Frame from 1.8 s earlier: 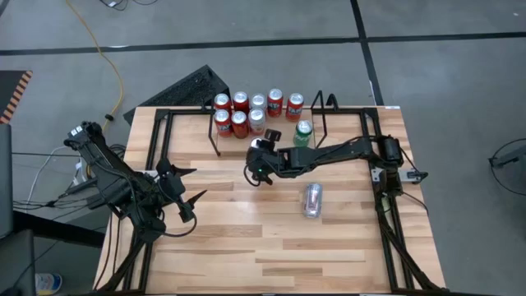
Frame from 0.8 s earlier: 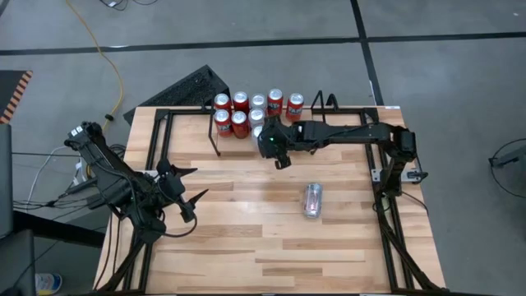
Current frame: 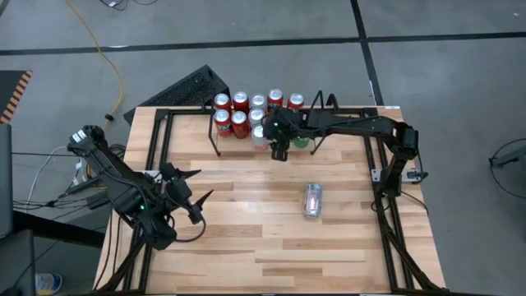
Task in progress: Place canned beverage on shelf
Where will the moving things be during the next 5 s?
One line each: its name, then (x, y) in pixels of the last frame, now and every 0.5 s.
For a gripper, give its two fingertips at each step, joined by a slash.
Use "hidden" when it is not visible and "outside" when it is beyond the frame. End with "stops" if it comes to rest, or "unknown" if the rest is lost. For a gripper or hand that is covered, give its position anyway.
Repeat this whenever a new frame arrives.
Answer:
silver and pink can: (261, 138) (260, 140) (259, 142) (256, 150) (248, 183) (255, 224) (251, 238) (245, 240) (244, 238) (241, 235) (242, 230)
robot's left gripper: (204, 172)/(214, 191) (205, 173)/(215, 193) (205, 174)/(215, 194) (203, 170)/(215, 189) (206, 177)/(215, 197) (231, 213)/(226, 236) (243, 212)/(231, 229) (246, 221)/(229, 233) (251, 243)/(232, 250) (246, 253)/(225, 258) (248, 249)/(231, 253)
robot's right gripper: (269, 143)/(271, 132) (261, 143)/(266, 123) (257, 144)/(263, 127) (255, 147)/(259, 136) (250, 185)/(250, 172) (259, 228)/(254, 213) (262, 247)/(257, 231) (253, 244)/(247, 227) (252, 240)/(246, 224) (246, 230)/(241, 213) (248, 233)/(242, 215)

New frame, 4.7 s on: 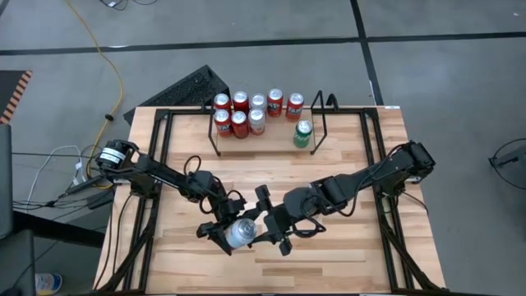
silver and pink can: (240, 234) (243, 228) (258, 197) (260, 183) (257, 177) (254, 173) (251, 169) (253, 171) (255, 173) (260, 149) (264, 142)
robot's left gripper: (246, 253)/(227, 257) (251, 245)/(234, 251) (271, 205)/(266, 220) (264, 176)/(268, 192) (257, 166)/(264, 181) (255, 163)/(262, 177) (254, 161)/(262, 175) (256, 162)/(263, 177) (252, 170)/(257, 189) (226, 167)/(232, 186) (222, 169)/(227, 188)
robot's right gripper: (247, 231)/(241, 215) (251, 231)/(245, 208) (270, 200)/(276, 180) (268, 189)/(276, 169) (266, 178)/(271, 159) (257, 180)/(261, 156) (251, 174)/(258, 153) (252, 172)/(256, 159) (254, 174)/(257, 162) (261, 153)/(264, 141) (267, 146)/(269, 133)

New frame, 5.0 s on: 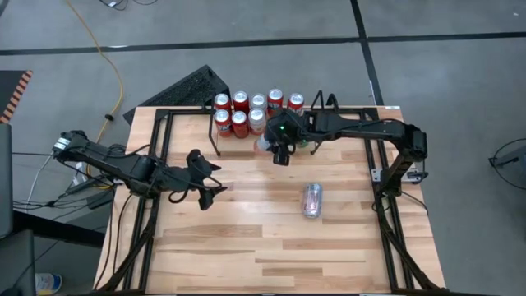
robot's left gripper: (222, 169)/(227, 188) (221, 166)/(228, 185) (221, 167)/(227, 185) (221, 167)/(227, 185) (220, 167)/(226, 185) (220, 167)/(226, 185) (220, 167)/(226, 185) (220, 167)/(226, 185) (220, 170)/(225, 189) (224, 181)/(228, 200) (230, 186)/(232, 205)
robot's right gripper: (267, 146)/(269, 133) (266, 148)/(265, 135) (260, 148)/(259, 135) (258, 144)/(256, 132) (259, 144)/(257, 131) (261, 147)/(260, 130) (262, 140)/(262, 121) (261, 138)/(262, 119) (277, 149)/(279, 131) (311, 190)/(317, 172) (329, 206)/(325, 188)

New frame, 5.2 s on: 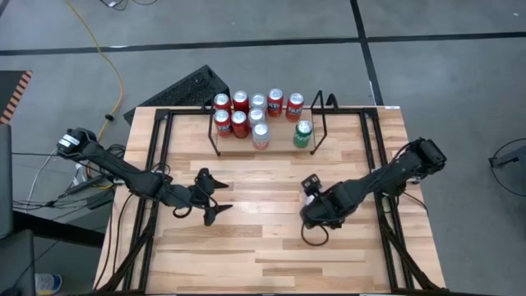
silver can with red lettering: (312, 201) hidden hidden (272, 183) (277, 161) (280, 148) (282, 142) (281, 140) (276, 147) (280, 158) (279, 158)
robot's right gripper: (320, 207)/(311, 192) (320, 201)/(306, 190) (310, 209)/(300, 197) (268, 198)/(272, 185) (274, 161)/(284, 152) (273, 150)/(284, 143) (276, 141)/(287, 135) (273, 140)/(286, 133) (265, 144)/(280, 135) (267, 144)/(282, 134) (269, 151)/(282, 138)

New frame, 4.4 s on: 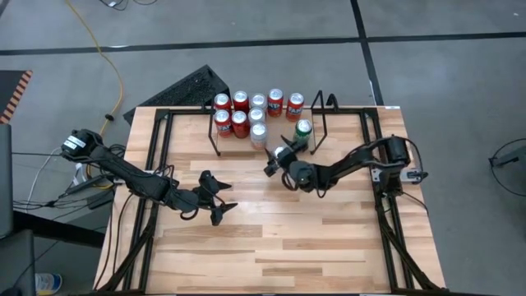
silver can with red lettering: (280, 158) (279, 158) (278, 157) (278, 157) (277, 157) (276, 158) (278, 154) (285, 140) hidden hidden hidden
robot's right gripper: (266, 146)/(281, 136) (268, 146)/(281, 133) (271, 171)/(275, 153) (274, 158)/(277, 140) (274, 159)/(276, 143) (271, 160)/(275, 148) (271, 153)/(278, 142) (278, 134)/(289, 126) (277, 131)/(289, 125) (276, 130)/(289, 125) (279, 132)/(292, 130)

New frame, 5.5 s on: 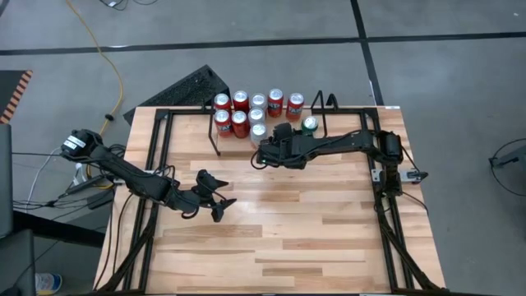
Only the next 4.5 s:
robot's right gripper: (278, 131)/(292, 128) (272, 131)/(288, 125) (272, 131)/(288, 123) (277, 135)/(286, 119) (285, 142)/(285, 125) (280, 139)/(278, 122) (279, 141)/(280, 126) (277, 140)/(284, 127) (276, 139)/(280, 124) (276, 137)/(275, 121)

